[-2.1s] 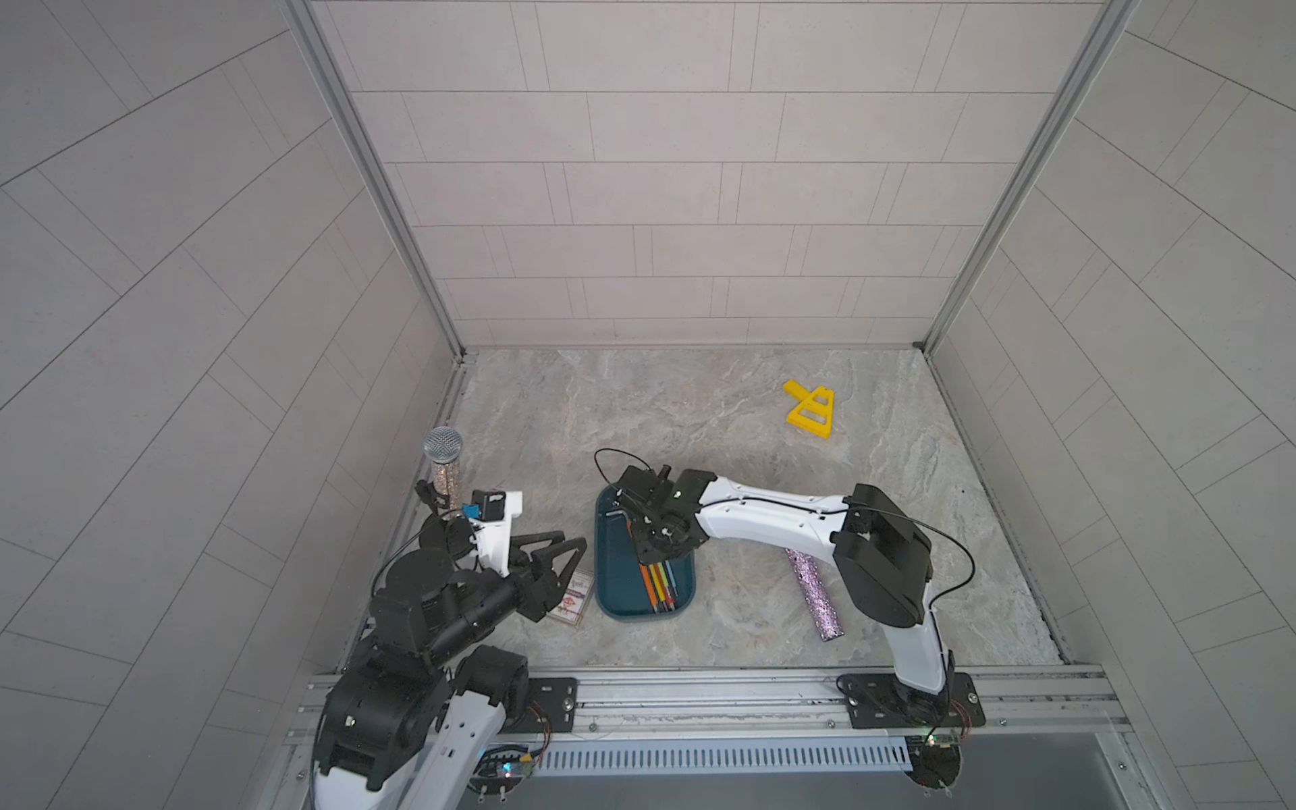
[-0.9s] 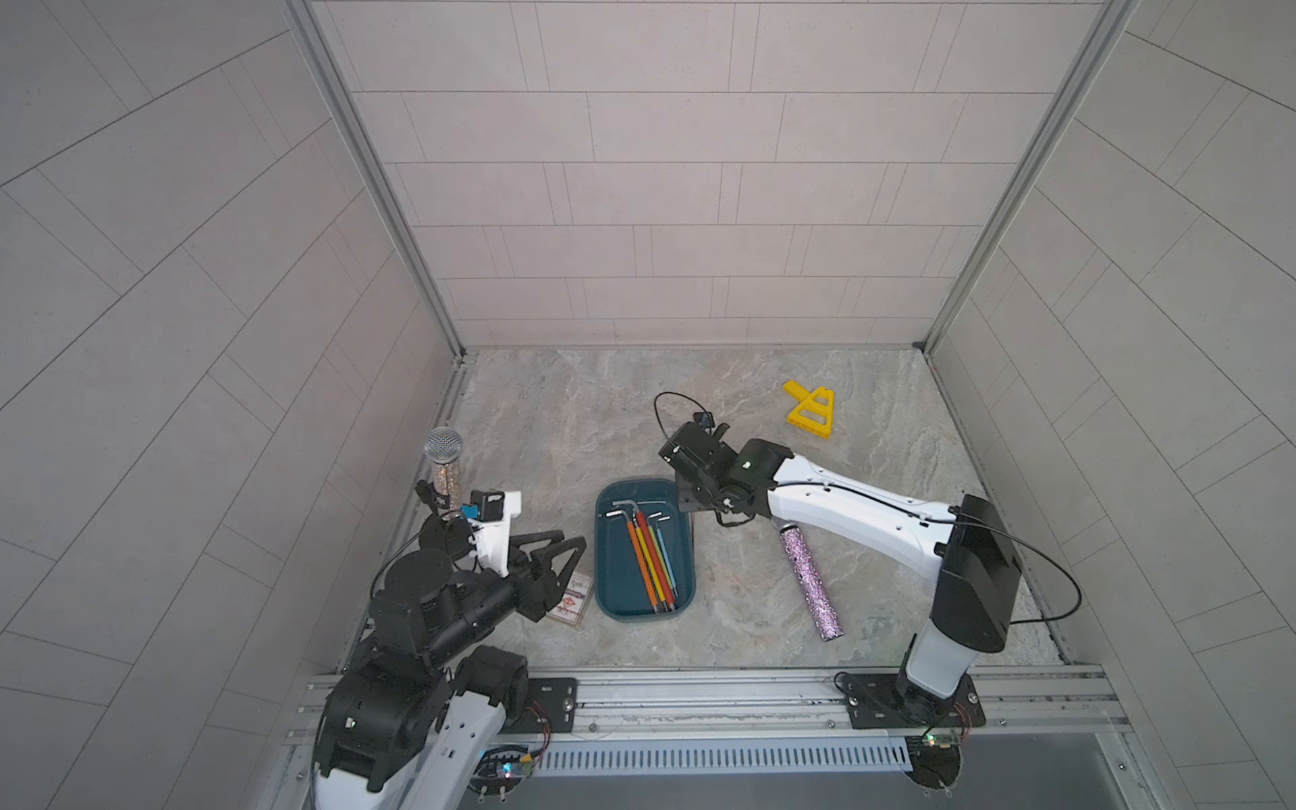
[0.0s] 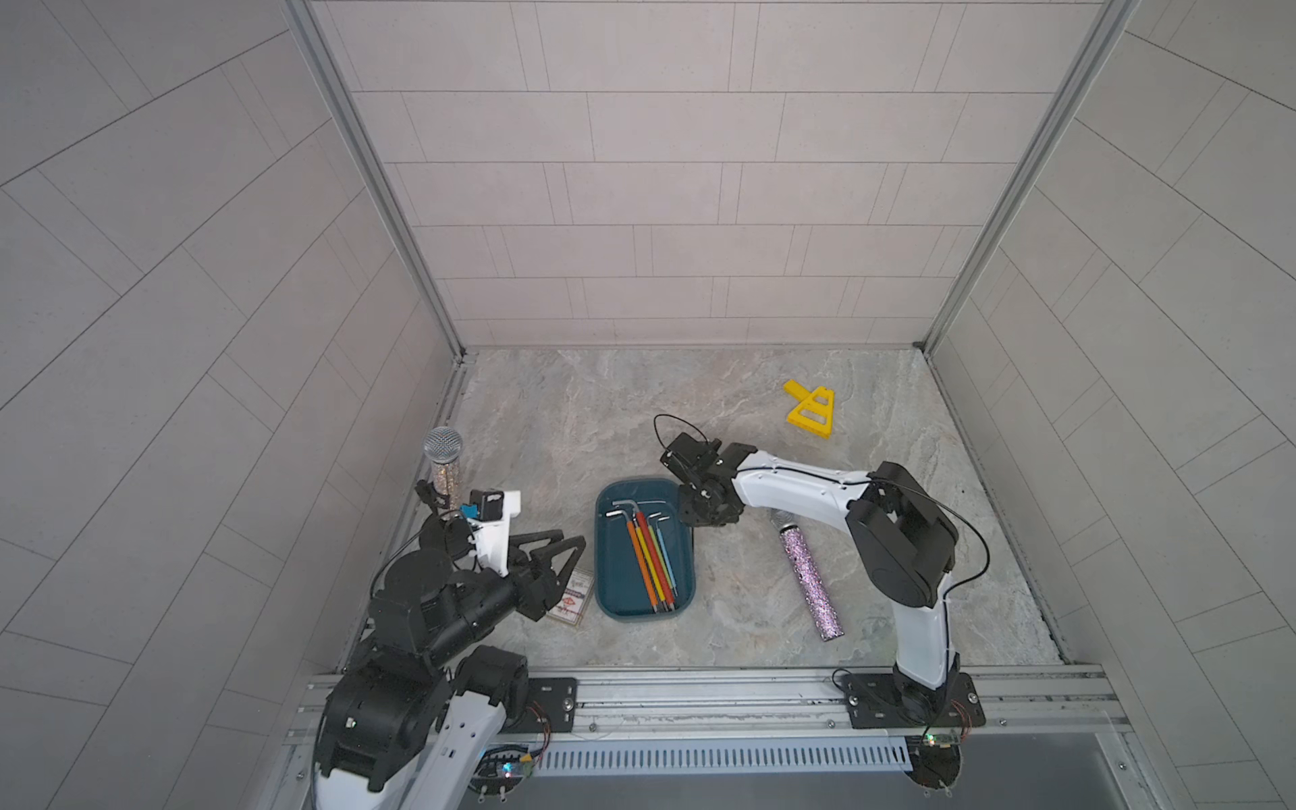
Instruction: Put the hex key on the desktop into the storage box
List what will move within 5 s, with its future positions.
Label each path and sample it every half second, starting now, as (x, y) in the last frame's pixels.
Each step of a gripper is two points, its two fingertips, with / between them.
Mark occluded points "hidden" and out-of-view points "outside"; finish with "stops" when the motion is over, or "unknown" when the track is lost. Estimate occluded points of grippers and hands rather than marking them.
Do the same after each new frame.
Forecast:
thin dark hex key: hidden (693, 535) (693, 535) (693, 535) (698, 535) (707, 528) (690, 519) (668, 550) stops
right gripper: (684, 524)/(701, 524) (684, 529)/(701, 526) (682, 526)/(699, 524) (687, 525)/(697, 524) (694, 523)/(702, 523) (703, 516)/(711, 516) (685, 507)/(693, 507) (660, 533)/(668, 531) (654, 538)/(664, 536) (651, 534)/(666, 532) (658, 533)/(674, 531)

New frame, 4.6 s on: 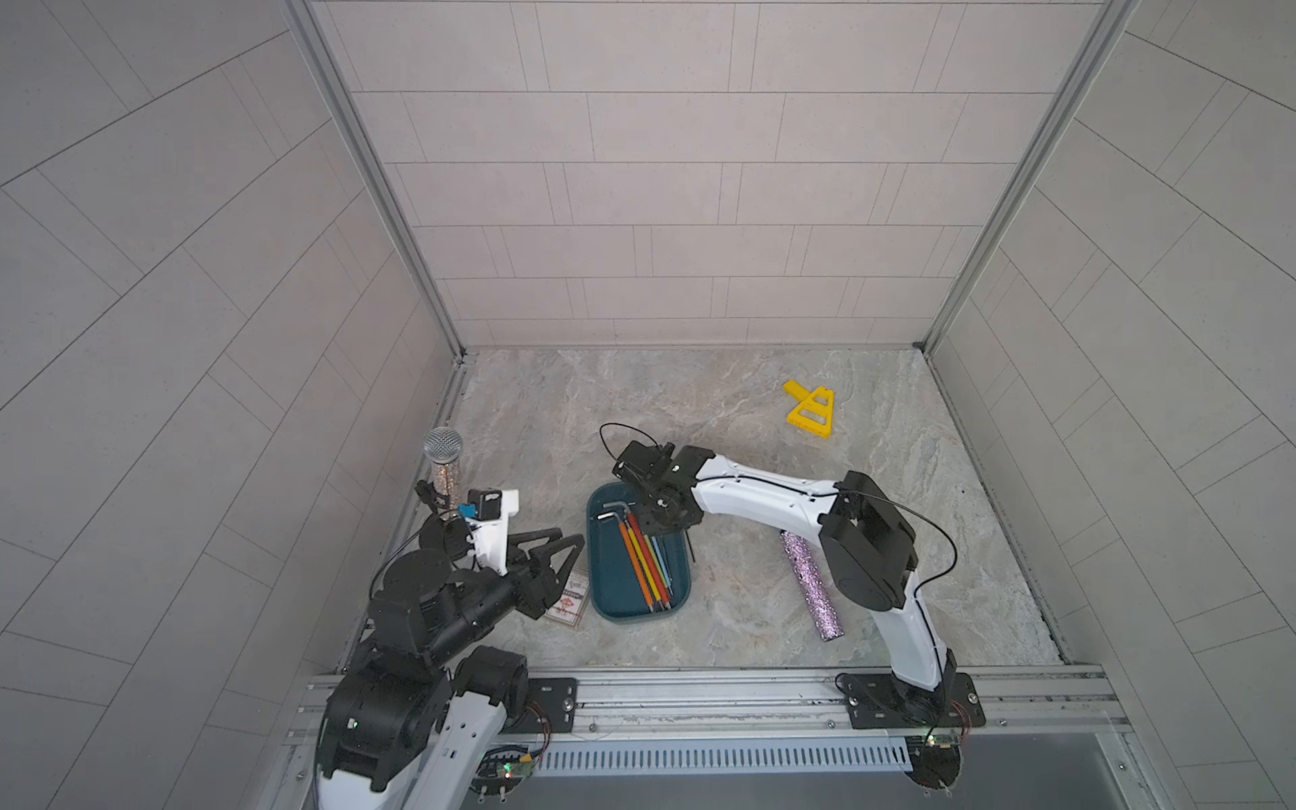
black hex key: (686, 533) (686, 533) (686, 533) (686, 533) (688, 532) (694, 531) (701, 529) (693, 519) (660, 536) (656, 552) (662, 550)
right gripper: (650, 533)/(666, 531) (661, 533)/(677, 531) (672, 533)/(688, 531) (680, 533)/(696, 531) (682, 534)/(695, 532) (690, 533)/(698, 531) (697, 529)/(705, 529) (689, 518)/(697, 517) (656, 536)/(664, 533) (651, 550)/(660, 548) (656, 547)/(666, 545)

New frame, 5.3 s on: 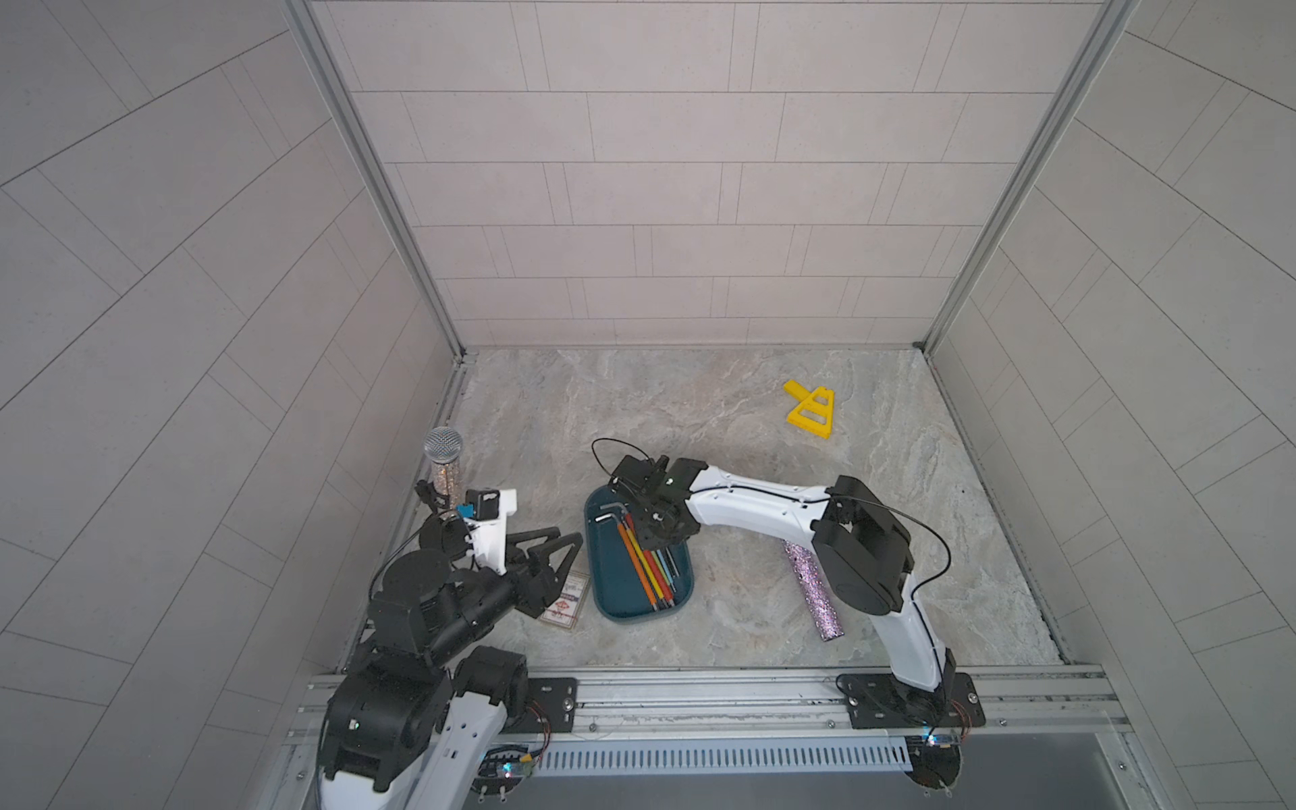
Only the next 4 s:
teal storage box: (638, 549) (670, 543) stops
thin dark hex key: (666, 553) (697, 545) stops
black hex key: (666, 549) (695, 539) stops
left gripper: (559, 531)/(581, 537) (559, 531)/(581, 537) (553, 520)/(579, 522) (565, 474)/(586, 483) (554, 457)/(588, 454) (508, 453)/(580, 451) (505, 441)/(575, 441) (499, 454)/(568, 450) (491, 468)/(557, 457)
right gripper: (658, 545)/(670, 543) (684, 535)/(701, 533) (699, 496)/(715, 496) (790, 469)/(801, 441) (818, 470)/(843, 444) (836, 470)/(918, 480) (844, 470)/(919, 480) (846, 459)/(919, 470) (846, 454)/(919, 466)

